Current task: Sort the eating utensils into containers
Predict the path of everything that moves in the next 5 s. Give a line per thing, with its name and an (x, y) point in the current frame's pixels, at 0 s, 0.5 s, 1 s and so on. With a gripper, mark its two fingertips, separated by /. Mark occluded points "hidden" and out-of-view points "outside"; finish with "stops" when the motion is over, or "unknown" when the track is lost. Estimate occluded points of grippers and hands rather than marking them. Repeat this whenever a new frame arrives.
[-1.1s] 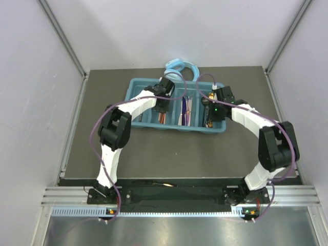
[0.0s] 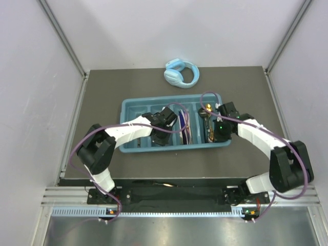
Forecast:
blue cutlery tray: (175, 123) (174, 126) (174, 126) (174, 127) (174, 127) (173, 136) (172, 149) stops
robot's left gripper: (164, 145)/(164, 145) (158, 143)/(165, 145) (145, 68)/(156, 66) (130, 87)/(137, 82) (142, 79)/(148, 73) (143, 100)/(149, 95) (140, 125)/(146, 121) (135, 109)/(144, 105) (120, 112)/(130, 107) (113, 130)/(124, 124) (112, 144)/(123, 138)
robot's right gripper: (214, 141)/(214, 141) (213, 143)/(217, 144) (215, 72)/(223, 74) (218, 66)/(224, 70) (210, 75)/(212, 80) (210, 98)/(214, 102) (208, 119)/(212, 122) (211, 112)/(219, 117) (221, 114)/(231, 119) (221, 133)/(233, 138) (221, 140)/(234, 144)

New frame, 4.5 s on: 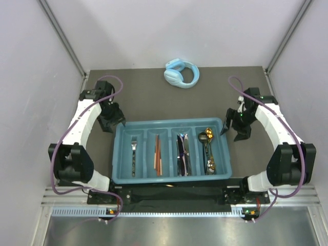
blue cutlery tray: (172, 151) (172, 151) (172, 147) (172, 134) (173, 124) (176, 114) (180, 112) (180, 114) stops
robot's left gripper: (113, 132)/(124, 126) (112, 144)/(123, 139) (115, 148)/(120, 146) (118, 131)/(124, 129) (123, 115)/(127, 113) (126, 111)/(131, 109) (131, 102)/(137, 99) (130, 112)/(136, 109) (125, 101)/(136, 96) (118, 88)/(129, 81) (122, 86)/(133, 79)
robot's right gripper: (221, 135)/(234, 140) (221, 140)/(234, 144) (220, 143)/(223, 143) (218, 128)/(222, 129) (217, 112)/(220, 112) (216, 111)/(223, 112) (219, 108)/(227, 110) (218, 109)/(228, 112) (216, 106)/(229, 110) (228, 82)/(241, 87) (226, 75)/(239, 81)

